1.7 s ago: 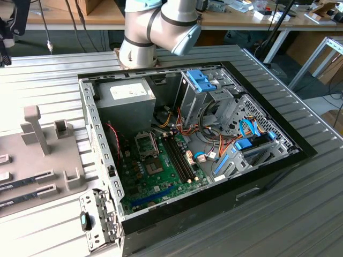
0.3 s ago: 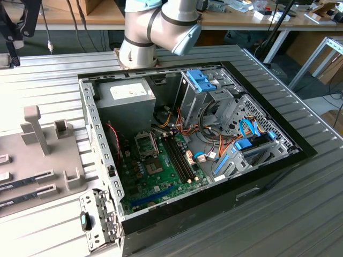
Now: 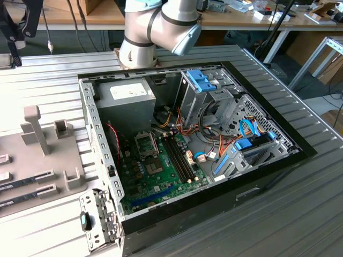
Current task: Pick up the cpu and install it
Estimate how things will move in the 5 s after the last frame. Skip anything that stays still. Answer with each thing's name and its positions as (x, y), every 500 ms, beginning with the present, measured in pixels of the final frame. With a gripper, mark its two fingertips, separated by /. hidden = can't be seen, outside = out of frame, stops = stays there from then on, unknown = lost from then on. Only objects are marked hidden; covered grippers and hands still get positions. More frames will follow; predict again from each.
square silver CPU chip: (2, 61) (4, 62) (6, 63) (9, 63) (12, 64) (14, 64) (17, 65) (20, 65) (23, 66) (27, 67) (31, 67)
gripper: (16, 62)/outside (19, 62)/outside (22, 62)/outside (25, 63)/outside (27, 64)/outside (30, 64)/outside (33, 65)/(2, 66) (37, 65)/(6, 67) (40, 66)/(9, 68) (43, 67)/(13, 68) (47, 67)/(17, 69)

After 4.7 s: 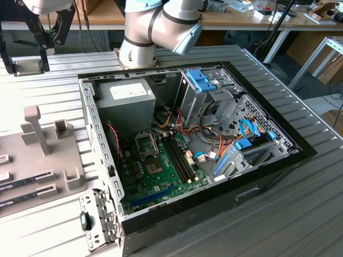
square silver CPU chip: (28, 67) (33, 68) (37, 69) (41, 69) (43, 70) (46, 70) (50, 71) (53, 72) (57, 72) (62, 73) (65, 74)
gripper: (44, 67)/(14, 68) (49, 67)/(19, 69) (52, 68)/(23, 70) (55, 69)/(26, 71) (57, 69)/(29, 71) (60, 70)/(32, 72) (63, 71)/(35, 72) (67, 71)/(40, 73) (71, 72)/(44, 74) (74, 72)/(48, 74) (78, 73)/(52, 75)

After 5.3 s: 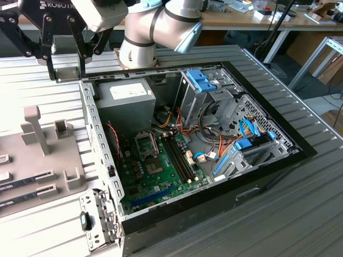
square silver CPU chip: (68, 74) (72, 74) (76, 74) (81, 75) (86, 75) (91, 76) (95, 76) (99, 76) (103, 76) (107, 77) (112, 77)
gripper: (80, 73)/(55, 75) (84, 74)/(58, 76) (88, 74)/(63, 76) (91, 75)/(67, 76) (96, 75)/(72, 77) (101, 75)/(78, 77) (106, 75)/(84, 77) (110, 76)/(88, 77) (114, 76)/(92, 78) (117, 76)/(96, 78) (122, 77)/(101, 78)

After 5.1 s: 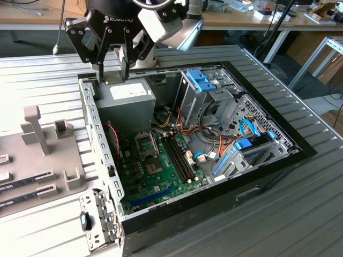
square silver CPU chip: (113, 77) (126, 79) (134, 81) (138, 83) (141, 85) (143, 86) (145, 88) (147, 89) (150, 90) (152, 91) (154, 92)
gripper: (123, 77)/(102, 78) (136, 78)/(116, 79) (142, 80)/(123, 81) (147, 82)/(128, 84) (149, 84)/(130, 85) (151, 85)/(133, 87) (153, 87)/(135, 89) (156, 89)/(138, 90) (157, 89)/(140, 91) (160, 90)/(143, 92) (161, 91)/(144, 93)

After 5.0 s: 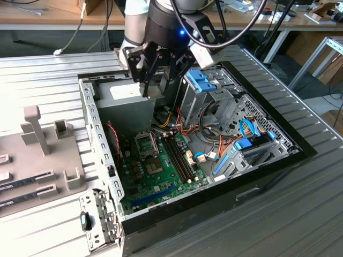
square silver CPU chip: (154, 92) (156, 93) (158, 94) (159, 95) (161, 95) (162, 97) (164, 99) (165, 102) (167, 106) (167, 108) (167, 110)
gripper: (161, 91)/(144, 93) (163, 92)/(146, 94) (165, 93)/(148, 95) (166, 93)/(150, 95) (168, 94)/(151, 96) (169, 95)/(153, 97) (170, 97)/(154, 99) (171, 100)/(155, 102) (173, 104)/(157, 106) (173, 106)/(157, 108) (173, 107)/(157, 110)

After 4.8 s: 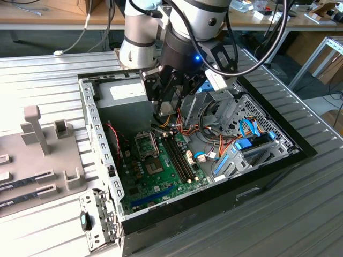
square silver CPU chip: (167, 109) (167, 111) (167, 112) (167, 114) (167, 115) (167, 117) (167, 119) (168, 121) (168, 123) stops
gripper: (173, 107)/(157, 109) (173, 108)/(157, 111) (173, 110)/(157, 112) (173, 112)/(158, 114) (173, 113)/(158, 116) (173, 115)/(158, 118) (173, 117)/(158, 120) (174, 119)/(158, 121) (174, 120)/(158, 123) (174, 122)/(159, 125) (174, 124)/(159, 127)

